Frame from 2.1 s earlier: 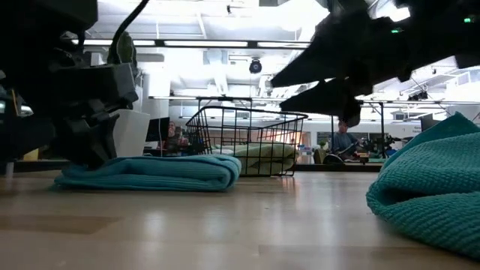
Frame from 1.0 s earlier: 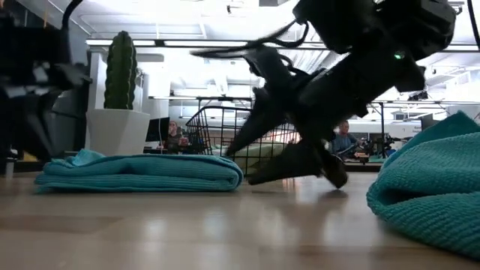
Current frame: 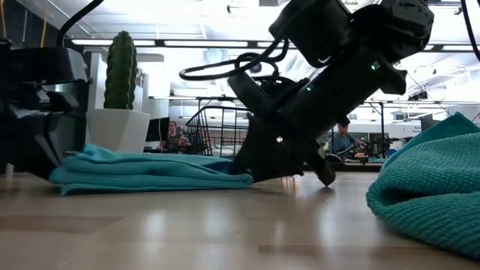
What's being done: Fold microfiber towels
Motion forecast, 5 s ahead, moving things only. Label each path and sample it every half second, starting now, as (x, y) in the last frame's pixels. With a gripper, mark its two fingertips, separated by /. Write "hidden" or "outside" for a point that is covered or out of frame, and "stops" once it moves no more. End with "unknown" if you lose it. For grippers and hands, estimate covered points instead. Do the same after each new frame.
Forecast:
blue-teal microfiber towel: (150, 173) (191, 172) (240, 172) (237, 170) (239, 159) (244, 155) (254, 162) (261, 174) (262, 176) (262, 177) (268, 177)
robot's left gripper: (60, 162)/(60, 162) (66, 154)/(66, 154) (161, 91)/(161, 91) (175, 167)/(175, 167) (172, 177)/(172, 177) (178, 176)/(178, 176) (184, 176)/(184, 176) (184, 178)/(184, 178) (185, 177)/(185, 177) (185, 177)/(185, 177) (193, 166)/(193, 166)
robot's right gripper: (230, 176)/(239, 183) (274, 185)/(275, 185) (304, 175)/(304, 175) (297, 171)/(297, 171) (280, 127)/(280, 128) (295, 125)/(295, 125) (323, 146)/(323, 146) (334, 153)/(336, 154) (321, 158)/(336, 160) (309, 181)/(327, 186) (324, 190)/(332, 190)

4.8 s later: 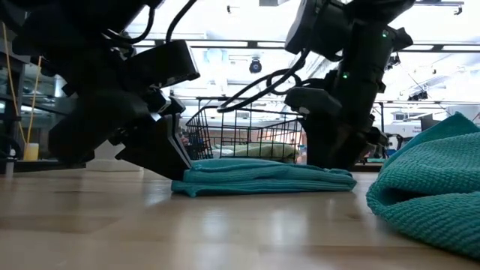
blue-teal microfiber towel: (263, 178) (276, 175) (269, 139) (262, 104) (263, 97) (252, 113) (253, 141) stops
robot's left gripper: (186, 176)/(186, 176) (171, 133)/(171, 133) outside outside outside outside outside outside outside outside outside
robot's right gripper: (314, 187)/(331, 190) (336, 189)/(336, 189) (325, 97)/(325, 97) (276, 56)/(276, 56) (253, 69)/(253, 69) (240, 107)/(240, 107) (247, 140)/(246, 140) (252, 135)/(245, 129) (243, 86)/(240, 76) (330, 95)/(330, 94) (391, 81)/(382, 97)

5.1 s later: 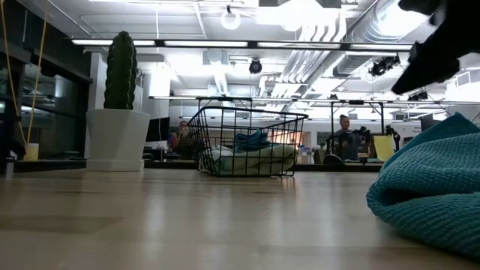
green-teal microfiber towel: (435, 186) (435, 186) (410, 168) (369, 139) (222, 131) (212, 131) (209, 131) (207, 132) (200, 137) (202, 121) (208, 100)
robot's left gripper: outside outside outside outside outside outside (94, 116)/(53, 121) (88, 175)/(56, 184) (51, 148)/(51, 148) outside outside
robot's right gripper: (402, 76)/(392, 91) (435, 136)/(417, 130) (459, 136)/(442, 129) (326, 29)/(326, 29) outside outside outside outside (252, 4)/(252, 4) (286, 45)/(286, 45) outside

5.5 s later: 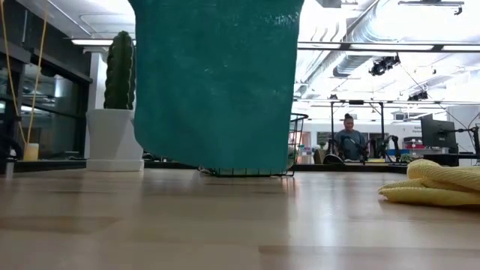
green-teal microfiber towel: (214, 79) (205, 100) (199, 105) (187, 144) (195, 161) (192, 166) (191, 170) (193, 171) (194, 170) (192, 170) (190, 175)
robot's left gripper: outside (104, 13)/(104, 13) outside outside outside (84, 120)/(84, 120) (112, 122)/(112, 122) (119, 129)/(119, 129) (123, 127)/(123, 127) (120, 128)/(120, 128) (120, 148)/(120, 148)
robot's right gripper: outside (307, 18)/(307, 18) (344, 40)/(344, 40) (412, 106)/(412, 106) (353, 120)/(353, 120) (314, 148)/(314, 148) (308, 154)/(308, 154) (302, 153)/(302, 153) (301, 152)/(301, 152) (298, 157)/(298, 157) (300, 167)/(300, 167)

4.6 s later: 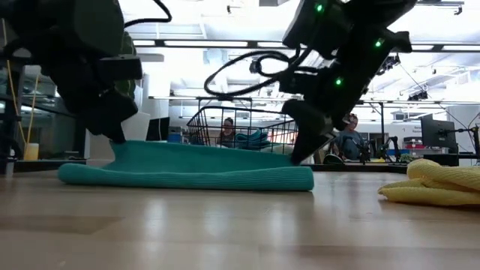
green-teal microfiber towel: (192, 170) (189, 176) (188, 176) (187, 180) (187, 180) (187, 180) (185, 180) (176, 181) (165, 182) (159, 182) (156, 180)
robot's left gripper: (119, 129)/(119, 129) (119, 151)/(119, 151) (121, 149)/(121, 149) (111, 133)/(112, 141) (96, 105)/(88, 114) (73, 115)/(46, 112) (78, 159)/(55, 160) (42, 167)/(11, 168) (40, 166)/(8, 167) (41, 166)/(9, 167) (26, 167)/outside
robot's right gripper: (297, 163)/(297, 163) (298, 166)/(298, 166) (295, 166)/(296, 166) (291, 165)/(296, 162) (292, 129)/(295, 128) (303, 120)/(302, 121) (302, 120)/(300, 120) (301, 102)/(290, 109) (287, 174)/(277, 166) (305, 200)/(294, 189) (304, 199)/(303, 198)

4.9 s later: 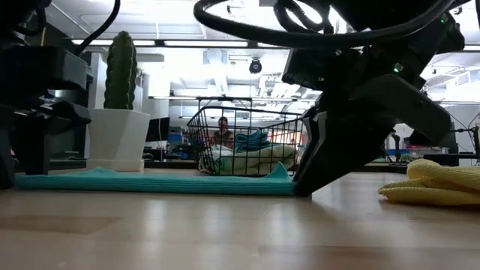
green-teal microfiber towel: (156, 182) (156, 173) (156, 164) (154, 160) (154, 162) (157, 162) (157, 165) (157, 170) (170, 172) (173, 173) (171, 176)
robot's left gripper: (28, 167)/outside outside (6, 128)/(6, 128) (32, 114)/(32, 114) (30, 132)/(30, 132) outside outside (25, 139)/(25, 139) (57, 141)/(56, 140) (76, 141)/(74, 140) (78, 119)/(72, 114)
robot's right gripper: (306, 200)/(302, 197) (319, 187)/(319, 187) (292, 142)/(292, 142) (273, 142)/(273, 142) (278, 146)/(278, 146) (320, 143)/(320, 143) (310, 140)/(310, 140) (291, 149)/(291, 149) (292, 152)/(292, 152) (292, 152)/(292, 152) (291, 157)/(297, 156)

